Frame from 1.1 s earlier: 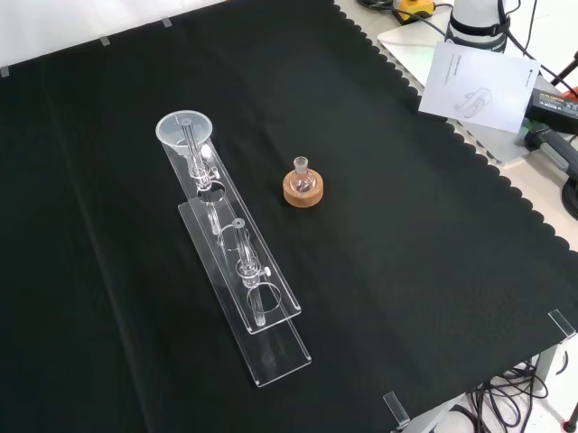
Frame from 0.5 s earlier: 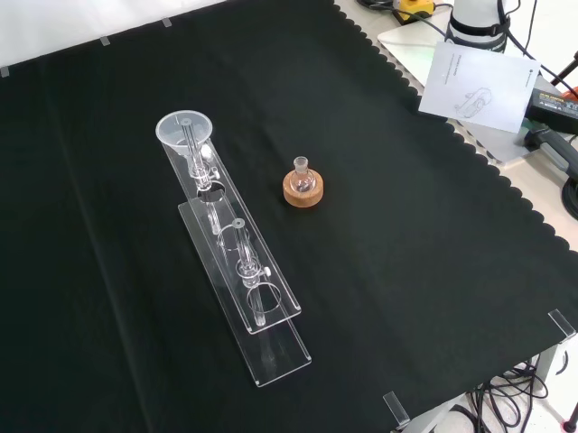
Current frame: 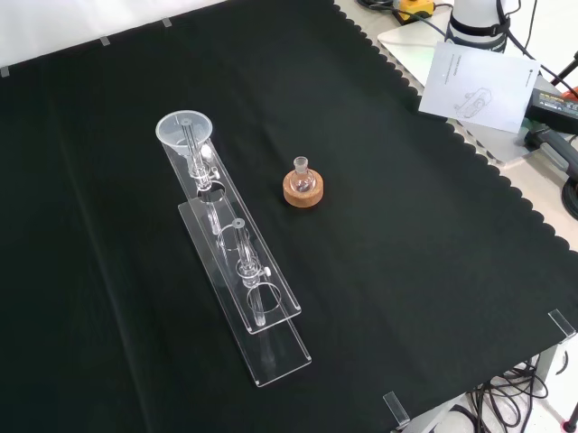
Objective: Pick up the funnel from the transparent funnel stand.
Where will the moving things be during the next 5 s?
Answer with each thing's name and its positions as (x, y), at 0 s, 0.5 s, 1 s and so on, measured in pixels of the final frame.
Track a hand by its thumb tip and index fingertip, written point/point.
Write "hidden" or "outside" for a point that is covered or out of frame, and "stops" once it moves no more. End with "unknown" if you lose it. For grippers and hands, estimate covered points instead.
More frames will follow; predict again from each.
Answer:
five-fingered robot hand: outside outside (254, 16)/(178, 0) (247, 43)/(168, 27) (234, 87)/(150, 75) (227, 111)/(141, 105) (225, 124)/(140, 121) (223, 137)/(138, 138) (225, 141)/(140, 142) (226, 141)/(143, 144) (226, 145)/(148, 147)

